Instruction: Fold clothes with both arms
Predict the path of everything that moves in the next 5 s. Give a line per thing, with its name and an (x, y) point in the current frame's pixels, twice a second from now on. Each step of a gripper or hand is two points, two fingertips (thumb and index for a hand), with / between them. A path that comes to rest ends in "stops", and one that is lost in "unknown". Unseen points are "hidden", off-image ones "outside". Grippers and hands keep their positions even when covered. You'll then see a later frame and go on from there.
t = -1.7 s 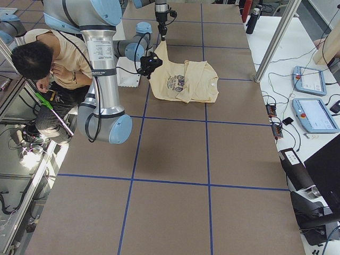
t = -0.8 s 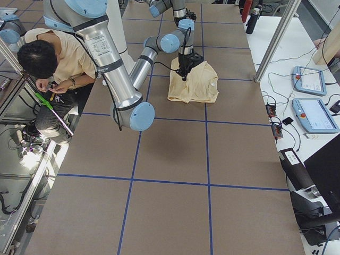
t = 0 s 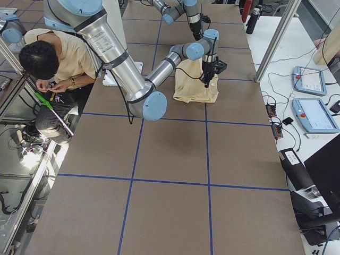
hand on the right: (53, 87)/(49, 90) outside outside outside outside outside (54, 67)/(52, 71) (56, 67)/(53, 71) (57, 67)/(55, 71) stops
robot's left gripper: (201, 47)/(201, 47) (207, 52)/(207, 52) (209, 56)/(209, 56) (210, 57)/(210, 57) (210, 57)/(211, 58) (210, 55)/(212, 57) (208, 49)/(210, 50) (207, 46)/(208, 46) stops
robot's right gripper: (206, 88)/(206, 88) (211, 94)/(211, 94) (214, 97)/(214, 97) (215, 100)/(215, 100) (215, 100)/(215, 100) (218, 95)/(215, 99) (207, 90)/(202, 96) (190, 85)/(184, 92) (184, 87)/(178, 93) (183, 91)/(177, 96) (181, 94)/(180, 95)

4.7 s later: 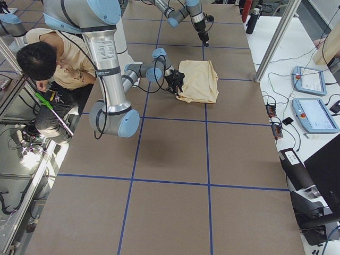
pale yellow T-shirt: (197, 81) (189, 84) (181, 86) (173, 88) (170, 89) (168, 89) (168, 89) (168, 89) (168, 89) (168, 89) (173, 85)
hand on the right: (58, 67)/(56, 71) (57, 71)/(55, 75) (55, 76)/(54, 80) (54, 81)/(53, 84) (53, 85)/(51, 88) (54, 88)/(52, 91) (57, 90)/(55, 93) (58, 91)/(56, 94) (56, 89)/(53, 91) (58, 68)/(56, 71) (58, 64)/(56, 67)
robot's left gripper: (206, 46)/(208, 47) (205, 46)/(207, 47) (204, 46)/(206, 46) (199, 47)/(200, 47) (191, 53)/(193, 54) (182, 57)/(183, 59) (174, 62)/(175, 64) (174, 63)/(175, 66) (175, 64)/(176, 67) (175, 66)/(176, 68) (176, 67)/(176, 67)
robot's right gripper: (182, 92)/(178, 96) (180, 94)/(180, 94) (164, 93)/(164, 93) (142, 89)/(141, 89) (137, 86)/(134, 87) (145, 80)/(134, 84) (159, 79)/(148, 84) (164, 82)/(153, 87) stops

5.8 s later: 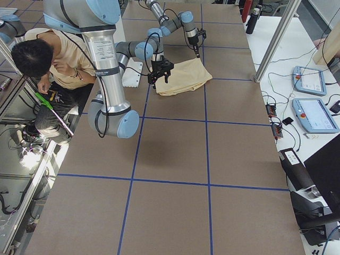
pale yellow T-shirt: (183, 77) (190, 74) stops
robot's left gripper: (199, 58)/(199, 58) (215, 59)/(215, 59) (214, 54)/(215, 56) (211, 49)/(211, 51) (211, 49)/(211, 51) (211, 49)/(211, 51) (210, 49)/(211, 51) (210, 49)/(211, 51) (205, 46)/(206, 47) (184, 48)/(186, 49) (170, 56)/(173, 57)
robot's right gripper: (166, 83)/(155, 89) (170, 79)/(160, 85) (169, 75)/(159, 82) (169, 74)/(158, 80) (170, 77)/(160, 82) (170, 79)/(160, 84) (167, 81)/(163, 83) (168, 81)/(167, 81) (168, 79)/(167, 79) (165, 79)/(164, 80) (164, 80)/(164, 80)

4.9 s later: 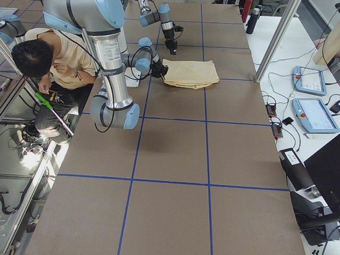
pale yellow T-shirt: (190, 74) (190, 74) (190, 74) (190, 74) (189, 74) (188, 74) (186, 74) (182, 73) (184, 74) (186, 75) (189, 75)
hand on the left: (48, 91)/(47, 94) (48, 91)/(47, 94) (48, 91)/(47, 94) (48, 91)/(47, 94) (48, 91)/(47, 94) (48, 91)/(47, 94) (48, 90)/(47, 94) (49, 89)/(48, 93) (50, 87)/(48, 90) (52, 85)/(49, 88) (52, 84)/(49, 86)
hand on the right: (56, 64)/(54, 67) (56, 64)/(54, 67) (56, 65)/(54, 67) (56, 65)/(54, 67) (56, 65)/(54, 67) (56, 65)/(54, 67) (56, 70)/(54, 73) (55, 82)/(53, 86) (54, 87)/(52, 92) (53, 90)/(52, 96) (52, 89)/(51, 96)
robot's left gripper: (172, 55)/(175, 55) (169, 58)/(171, 58) (164, 60)/(167, 61) (162, 61)/(164, 62) (161, 62)/(161, 62) (159, 61)/(159, 61) (158, 60)/(158, 60) (155, 52)/(155, 52) (168, 47)/(168, 47) (181, 49)/(181, 49) (188, 53)/(188, 53)
robot's right gripper: (164, 80)/(164, 80) (164, 80)/(164, 80) (164, 79)/(164, 80) (164, 79)/(164, 79) (164, 78)/(164, 78) (164, 78)/(163, 78) (161, 77)/(161, 77) (157, 70)/(157, 70) (171, 70)/(170, 70) (186, 74)/(186, 74) (197, 77)/(196, 77)

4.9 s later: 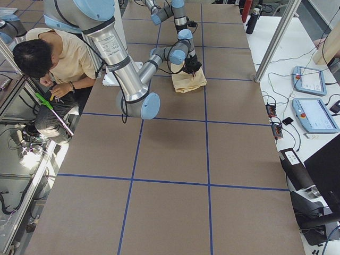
hand on the left: (53, 83)/(50, 86) (51, 84)/(48, 86) (50, 84)/(47, 87) (48, 85)/(46, 87) (48, 85)/(45, 88) (46, 85)/(44, 88) (44, 85)/(42, 88) (42, 86)/(41, 88) outside outside outside
hand on the right: (52, 92)/(51, 99) (52, 83)/(51, 89) (53, 75)/(52, 79) (54, 68)/(52, 72) (56, 70)/(54, 73) outside outside outside outside outside outside
robot's left gripper: (186, 52)/(186, 52) (196, 54)/(196, 54) (206, 53)/(208, 54) (209, 49)/(211, 50) (208, 36)/(209, 37) (206, 15)/(204, 18) outside/(197, 2) outside outside stops
robot's right gripper: (194, 76)/(194, 76) (202, 80)/(202, 80) (214, 82)/(209, 85) (228, 81)/(219, 89) (232, 94)/(224, 104) (235, 112)/(232, 125) (224, 140)/(226, 158) (205, 156)/(206, 175) (202, 154)/(202, 172) stops

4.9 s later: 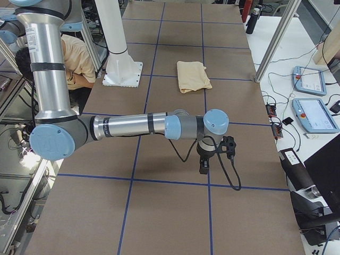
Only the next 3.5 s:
robot's right gripper: (201, 153)/(202, 171) (202, 151)/(202, 169) (201, 149)/(201, 167) (200, 150)/(200, 169) (200, 148)/(200, 166) (199, 147)/(199, 165) (197, 148)/(197, 166) (192, 152)/(191, 170)

